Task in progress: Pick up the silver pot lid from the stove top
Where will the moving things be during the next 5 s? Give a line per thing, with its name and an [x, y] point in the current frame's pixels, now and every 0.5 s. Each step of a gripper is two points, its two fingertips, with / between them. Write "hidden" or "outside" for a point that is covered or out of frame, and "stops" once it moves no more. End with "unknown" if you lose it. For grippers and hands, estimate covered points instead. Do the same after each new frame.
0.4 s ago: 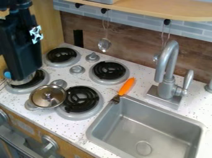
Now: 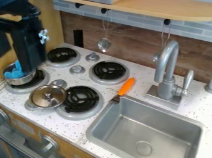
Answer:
silver pot lid: [48, 97] [48, 97] [48, 97] [48, 97] [48, 97] [47, 97] [46, 96] [44, 96] [43, 96] [42, 95] [40, 94]
black robot gripper: [0, 57]/[29, 73] [6, 70]/[32, 82] [13, 84]/[36, 92] [17, 90]/[38, 96] [23, 90]/[42, 96] [30, 89]/[46, 95] [33, 91]/[45, 95] [36, 92]/[44, 96] [39, 94]/[42, 96] [36, 94]/[47, 97] [34, 93]/[52, 99]

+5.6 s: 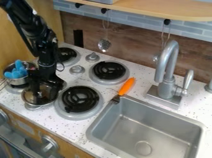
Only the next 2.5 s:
silver pot lid: [40, 94] [38, 94] [37, 96] [37, 88] [46, 84] [52, 89]
black robot gripper: [35, 94]/[53, 99] [35, 95]/[48, 99] [33, 96]/[41, 98] [33, 88]/[41, 90] [42, 84]/[49, 86] [47, 88]/[55, 90]

